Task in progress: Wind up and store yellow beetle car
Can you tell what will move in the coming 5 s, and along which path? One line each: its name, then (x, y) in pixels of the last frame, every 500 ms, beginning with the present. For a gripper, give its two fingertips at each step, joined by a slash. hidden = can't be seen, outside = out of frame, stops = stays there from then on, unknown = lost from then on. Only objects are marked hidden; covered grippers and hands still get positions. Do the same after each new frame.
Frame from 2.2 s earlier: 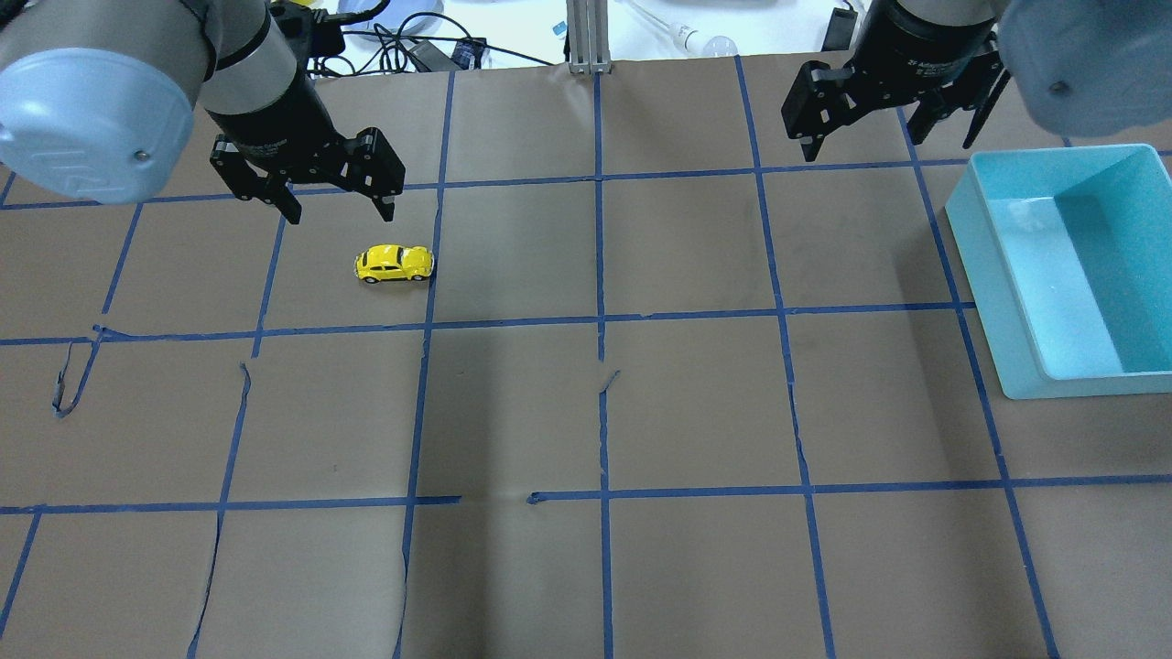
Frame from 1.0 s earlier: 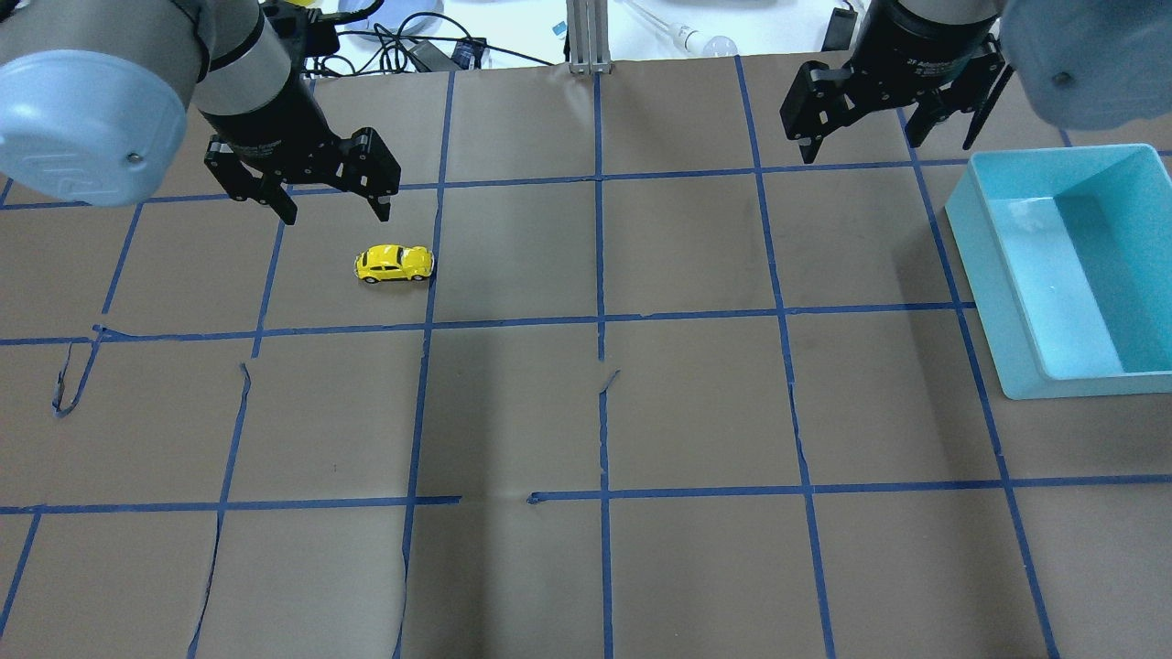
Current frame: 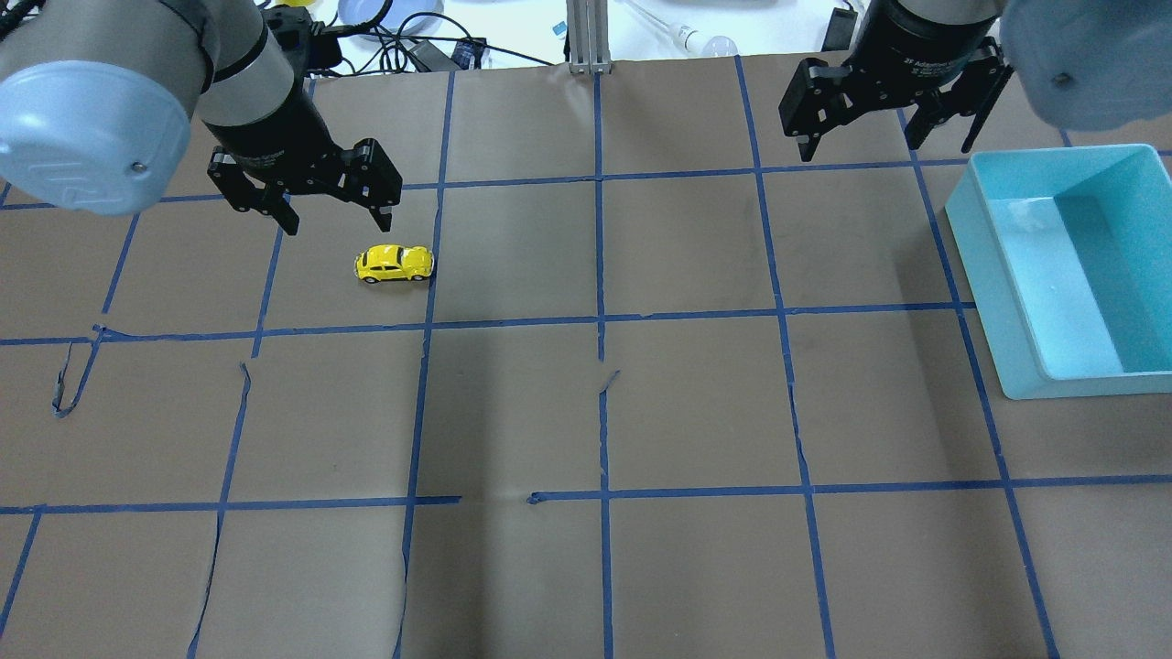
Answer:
robot's left gripper: (299, 229)/(384, 225) (298, 229)/(383, 224) (302, 229)/(387, 224) (294, 226)/(380, 222) (290, 223)/(376, 218) (292, 222)/(378, 213) (293, 219)/(376, 188) (292, 220)/(358, 168) (323, 253)/(361, 192) (361, 249)/(382, 192) (376, 260)/(389, 206)

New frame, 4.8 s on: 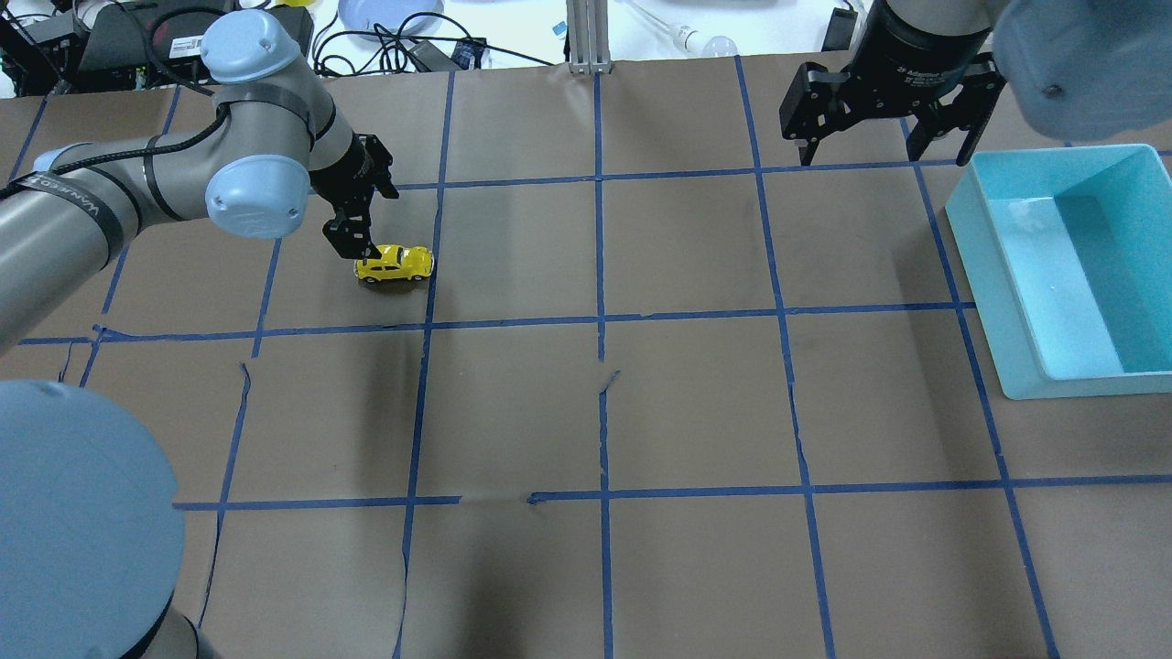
yellow toy beetle car: (394, 264) (394, 264) (394, 264) (393, 263) (395, 261) (418, 252) (441, 244) (436, 251) (418, 254) (400, 253) (384, 251)
robot's left gripper: (375, 254)/(390, 199) (378, 269)/(389, 216) (384, 282)/(394, 232) (387, 284)/(395, 238) (389, 270)/(393, 246) (408, 254)/(412, 229) (438, 253)/(441, 229) (434, 260)/(437, 236) (416, 264)/(420, 240) (397, 262)/(401, 238) (381, 260)/(385, 236)

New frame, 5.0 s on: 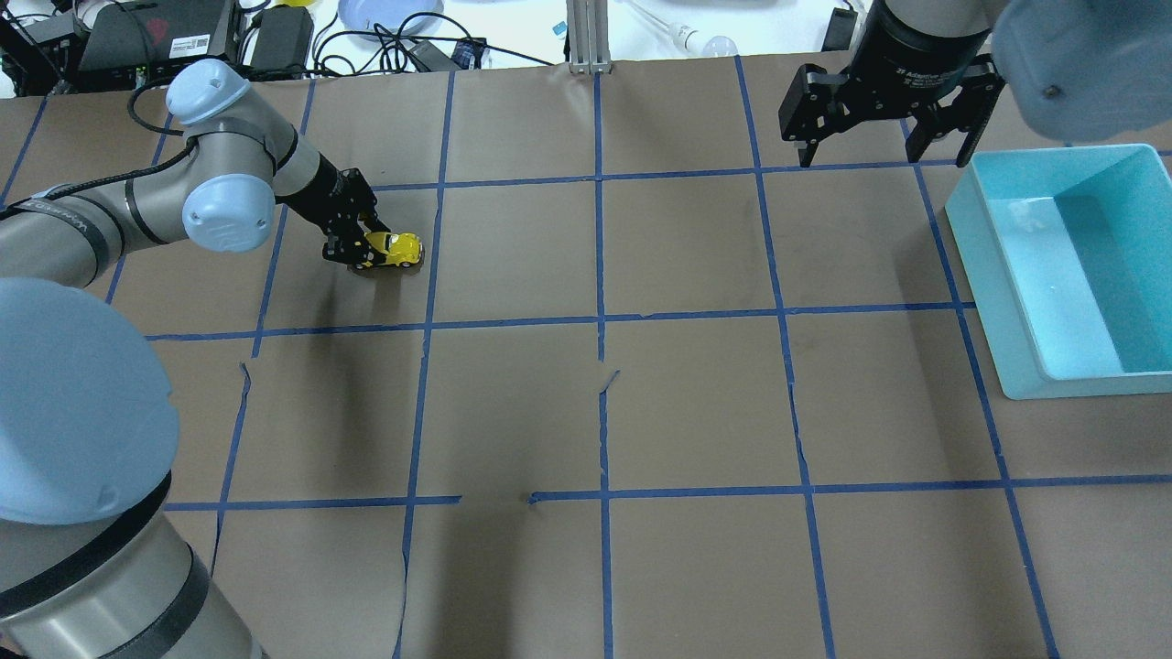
yellow toy beetle car: (385, 251) (375, 251) (373, 252) (395, 252) (491, 248) (699, 241) (827, 237) (914, 234) stops
robot's left gripper: (382, 260)/(386, 236) (362, 261)/(365, 237) (360, 263)/(364, 239) (357, 265)/(362, 227) (342, 253)/(353, 199) (245, 205)/(298, 158) (229, 155)/(311, 128) (245, 169)/(337, 162) (282, 202)/(372, 198) (308, 231)/(397, 226) (279, 248)/(370, 251)
robot's right gripper: (808, 158)/(907, 154) (808, 158)/(907, 154) (808, 158)/(907, 154) (808, 158)/(907, 154) (808, 158)/(907, 154) (808, 158)/(907, 154) (808, 158)/(907, 154) (809, 156)/(908, 152) (810, 166)/(907, 163) (788, 182)/(871, 180) (774, 192)/(847, 178)

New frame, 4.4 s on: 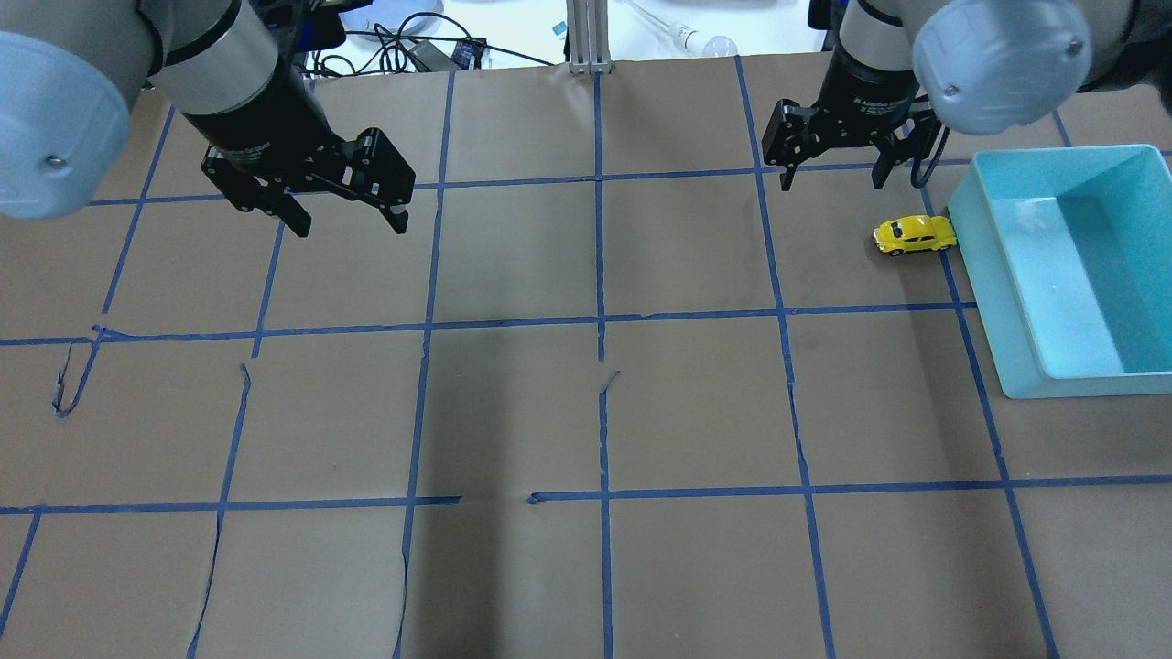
yellow toy beetle car: (914, 234) (914, 234) (914, 234) (914, 234) (914, 234) (914, 234) (914, 234) (914, 234) (909, 233) (905, 222) (883, 191)
robot's left gripper: (312, 226)/(401, 221) (278, 246)/(369, 248) (283, 264)/(373, 266) (289, 254)/(378, 255) (292, 252)/(380, 251) (289, 257)/(377, 256) (290, 264)/(378, 263) (289, 265)/(376, 265) (296, 279)/(379, 287) (282, 279)/(368, 284) (276, 265)/(366, 261)
robot's right gripper: (792, 182)/(878, 180) (775, 190)/(850, 180) (780, 212)/(829, 169) (825, 218)/(829, 159) (889, 216)/(876, 160) (924, 226)/(899, 176) (937, 244)/(910, 196) (932, 254)/(908, 207) (917, 247)/(902, 215) (910, 228)/(900, 203) (888, 200)/(876, 174)

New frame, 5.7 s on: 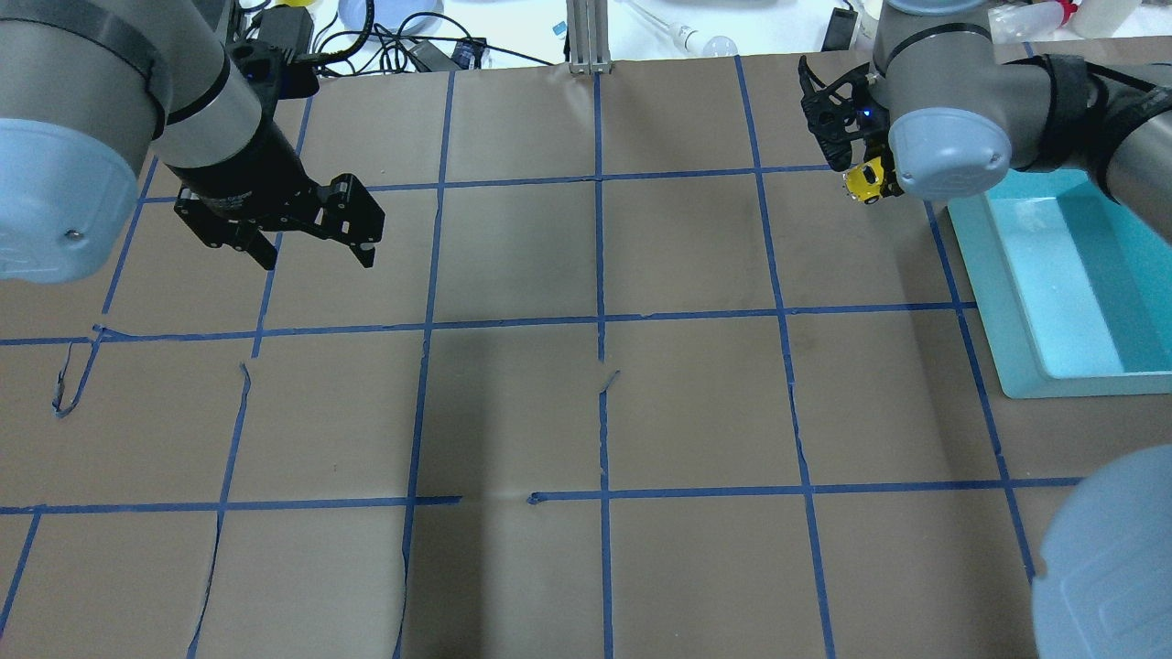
yellow toy beetle car: (885, 176) (959, 174) (1056, 189) (1080, 196) (1071, 220) (1064, 253) (1060, 273) (1058, 286) stops
robot's right gripper: (897, 186)/(883, 157) (983, 184)/(967, 156) (1085, 197)/(1068, 169) (1097, 205)/(1079, 177) (1087, 224)/(1069, 198) (1078, 264)/(1061, 238) (1073, 275)/(1055, 248) (1089, 268)/(1059, 220) (1125, 216)/(1095, 154) outside outside

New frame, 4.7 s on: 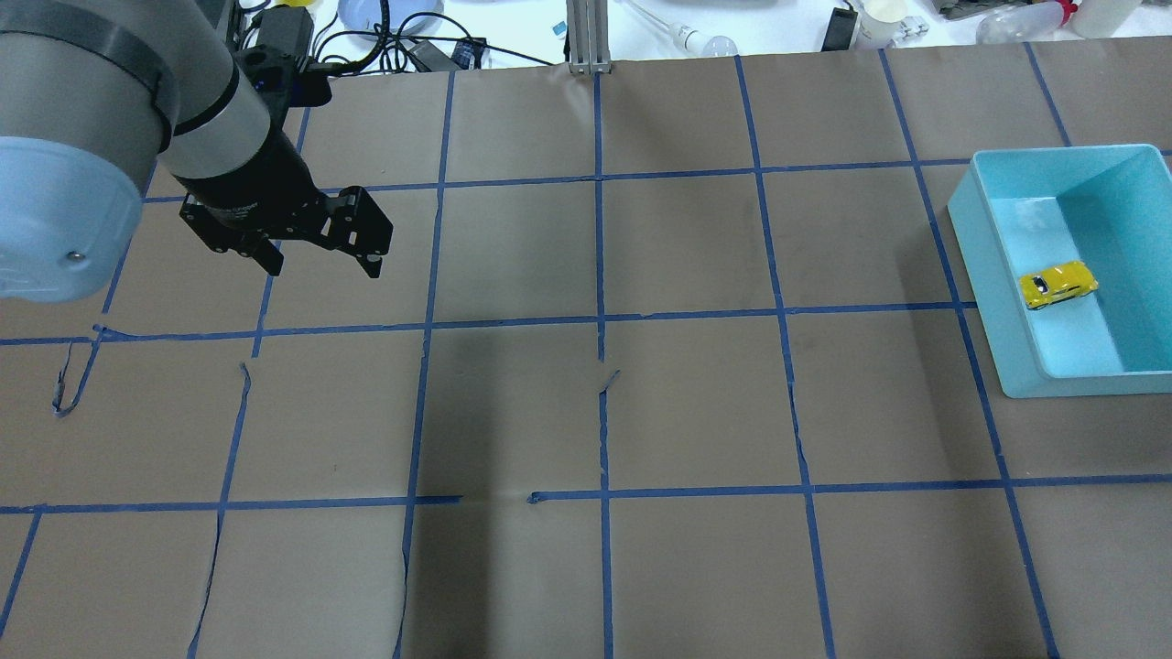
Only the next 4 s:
robot's right gripper: outside (1168, 161)/outside (978, 162)/(1020, 84) (860, 160)/(943, 103) (836, 167)/(943, 149) (828, 172)/(937, 163) (827, 160)/(935, 149) (825, 150)/(932, 140) (822, 151)/(929, 142)

